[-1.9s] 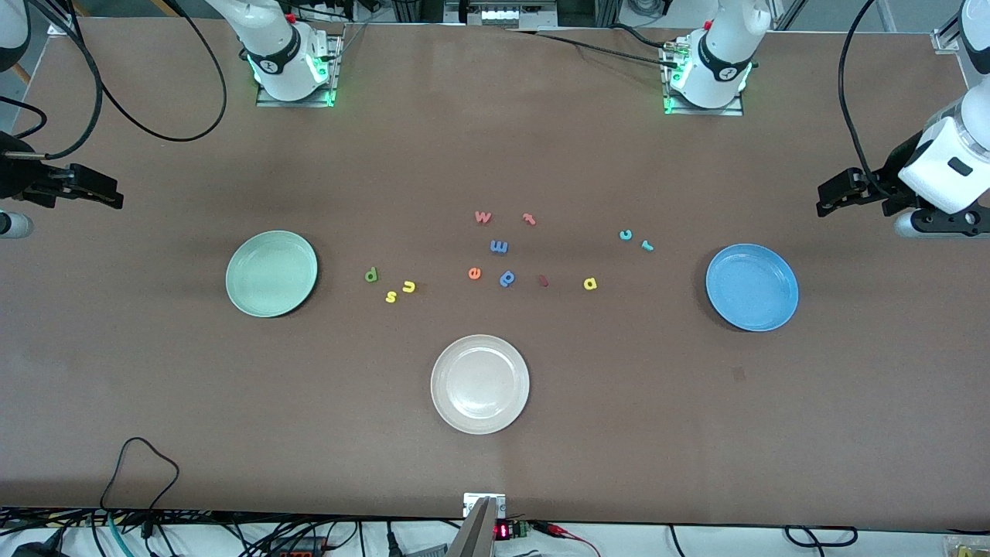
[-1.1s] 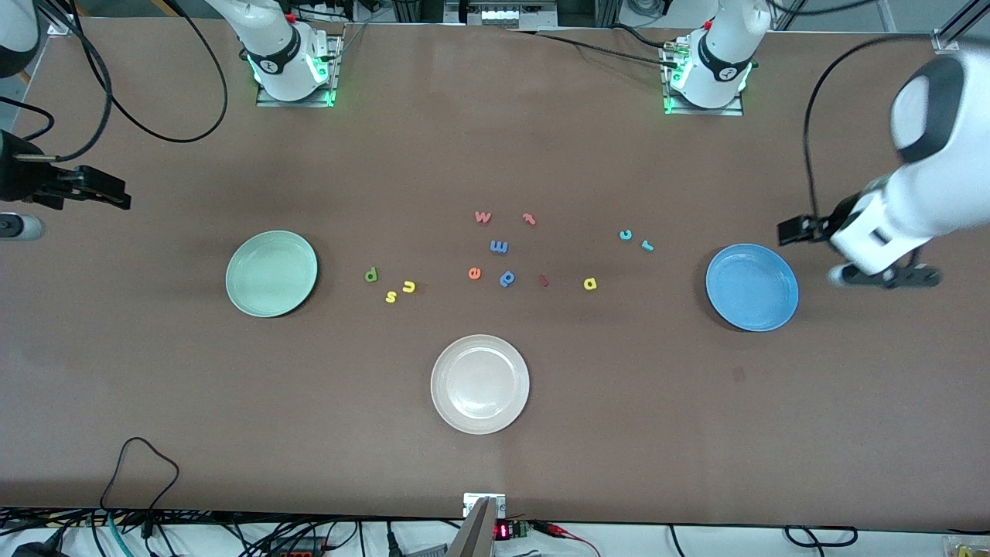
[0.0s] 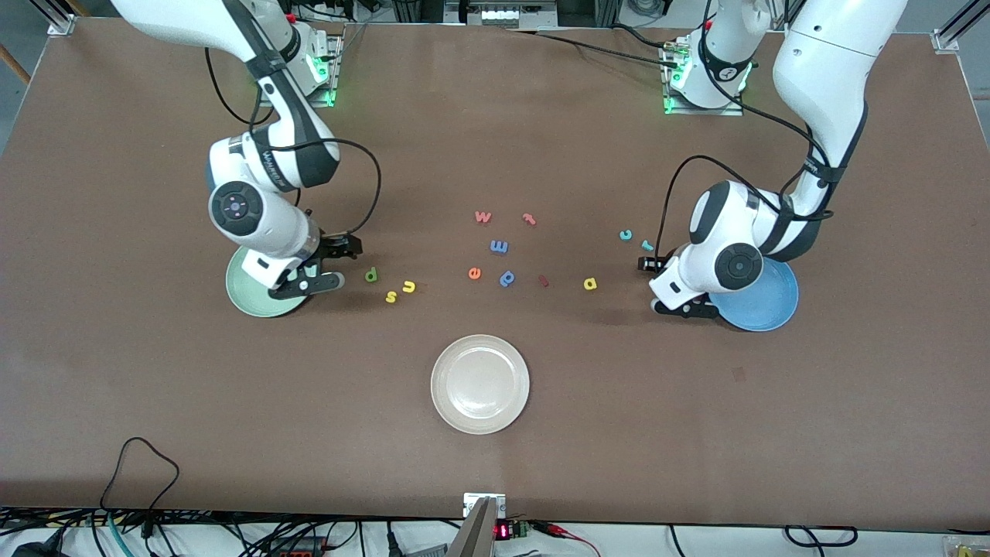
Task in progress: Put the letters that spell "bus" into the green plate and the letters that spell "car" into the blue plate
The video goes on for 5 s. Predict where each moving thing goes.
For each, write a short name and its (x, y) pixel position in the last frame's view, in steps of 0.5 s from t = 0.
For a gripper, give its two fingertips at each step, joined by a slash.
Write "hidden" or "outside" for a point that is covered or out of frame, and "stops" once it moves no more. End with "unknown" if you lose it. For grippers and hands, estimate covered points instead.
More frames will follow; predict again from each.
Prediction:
green letter b: (371, 275) (371, 275) hidden hidden hidden hidden hidden hidden hidden (272, 278) hidden
teal letter r: (647, 244) hidden hidden hidden hidden hidden hidden hidden hidden (756, 297) (756, 297)
robot's left gripper: (645, 266)/(675, 269) (641, 248)/(669, 250) (633, 246)/(659, 248) (635, 243)/(659, 245) (639, 244)/(657, 245) (643, 244)/(654, 245) (648, 249)/(655, 249) (661, 258)/(668, 258) (745, 280)/(752, 280) (744, 284)/(768, 284) (678, 260)/(697, 261)
robot's right gripper: (309, 264)/(351, 256) (341, 276)/(379, 265) (356, 280)/(382, 269) (358, 282)/(382, 272) (360, 284)/(382, 275) (361, 285)/(382, 277) (367, 284)/(378, 280) (340, 290)/(351, 287) (257, 281)/(269, 279) (249, 283)/(280, 276) (296, 292)/(333, 285)

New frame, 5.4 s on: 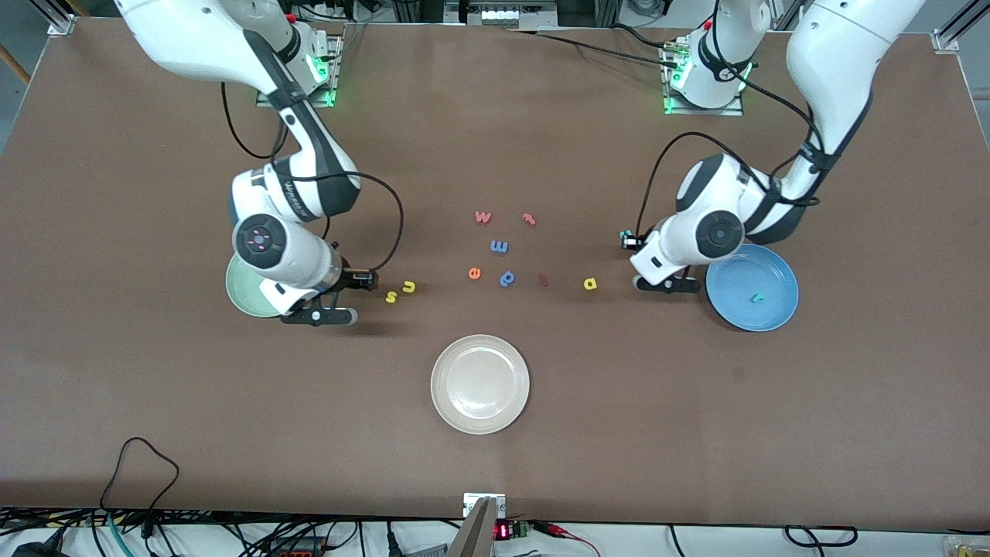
teal letter c: (625, 235) hidden hidden hidden hidden hidden hidden hidden (746, 288) stops
robot's left gripper: (632, 247)/(649, 247) (616, 235)/(633, 235) (614, 234)/(631, 234) (616, 233)/(628, 233) (626, 240)/(637, 239) (742, 279)/(755, 278) (745, 285)/(765, 285) (703, 297)/(726, 298) (602, 293)/(623, 293) (583, 295)/(603, 295) (571, 286)/(591, 285)
robot's right gripper: (337, 287)/(367, 287) (368, 288)/(395, 291) (377, 294)/(399, 296) (377, 295)/(399, 297) (378, 297)/(400, 299) (380, 299)/(399, 300) (385, 300)/(394, 300) (356, 302)/(365, 303) (274, 286)/(284, 287) (268, 278)/(282, 279) (275, 282)/(316, 283)

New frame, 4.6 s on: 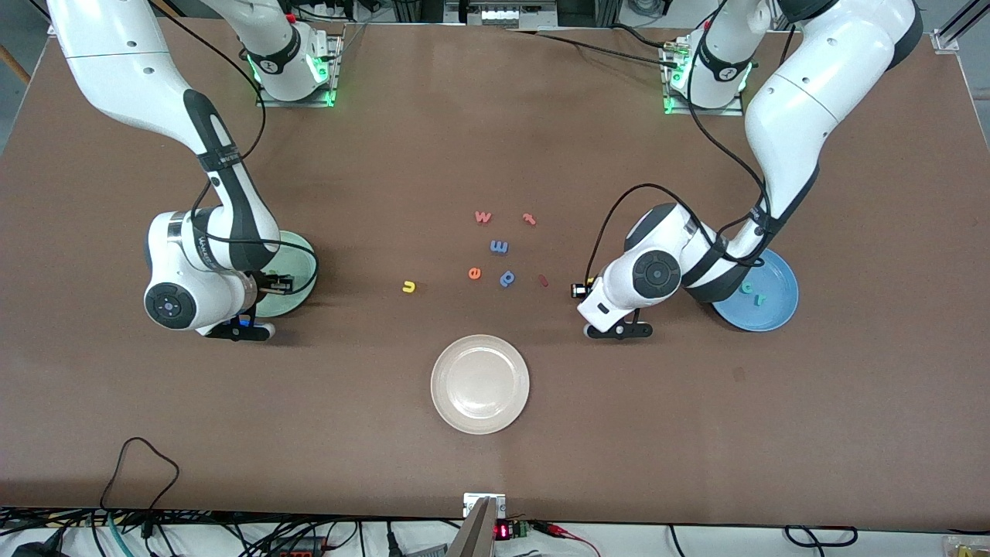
yellow letter a: (589, 283) hidden hidden hidden hidden hidden hidden hidden (747, 314) stops
robot's left gripper: (582, 295)/(602, 294) (568, 284)/(588, 283) (574, 285)/(593, 284) (575, 283)/(594, 282) (580, 275)/(593, 275) (611, 275)/(616, 275) (734, 284)/(738, 284) (746, 285)/(760, 283) (734, 292)/(774, 287) (760, 314)/(808, 309) (783, 316)/(838, 314)
robot's right gripper: (265, 278)/(286, 280) (292, 283)/(332, 283) (369, 284)/(394, 285) (402, 290)/(426, 291) (396, 296)/(420, 296) (394, 290)/(418, 291) (395, 287)/(415, 288) (395, 288)/(415, 288) (395, 288)/(415, 288) (399, 289)/(411, 289) (384, 295)/(395, 296)

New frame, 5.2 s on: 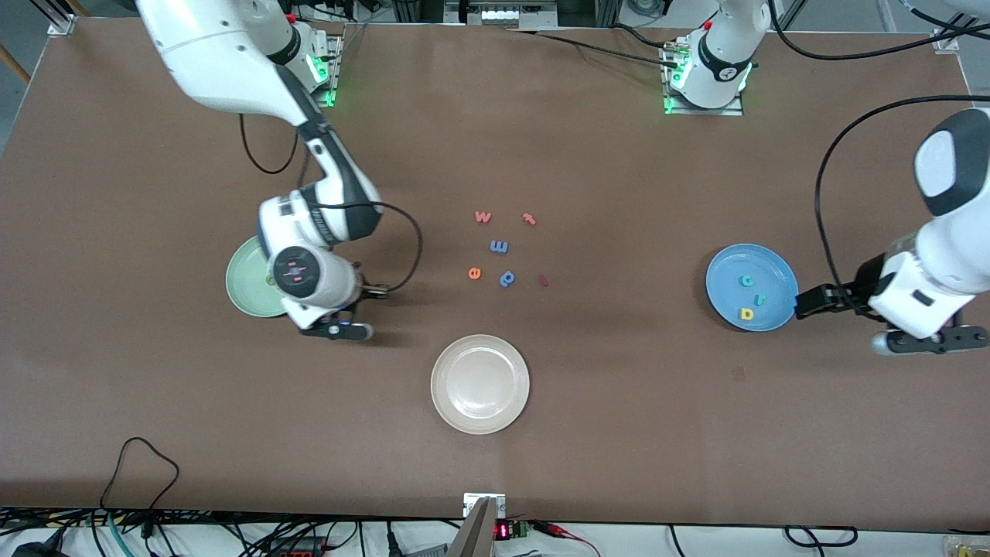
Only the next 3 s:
robot's left gripper: (800, 314)/(854, 310) (854, 282)/(914, 277) (848, 250)/(908, 245) (824, 227)/(881, 224) (825, 225)/(882, 222) (818, 217)/(877, 215) (822, 212)/(881, 212)
robot's right gripper: (355, 293)/(367, 294) (273, 282)/(285, 283) (259, 278)/(283, 281) (201, 262)/(246, 266) (90, 198)/(146, 198) (74, 195)/(133, 195) (74, 195)/(134, 195)

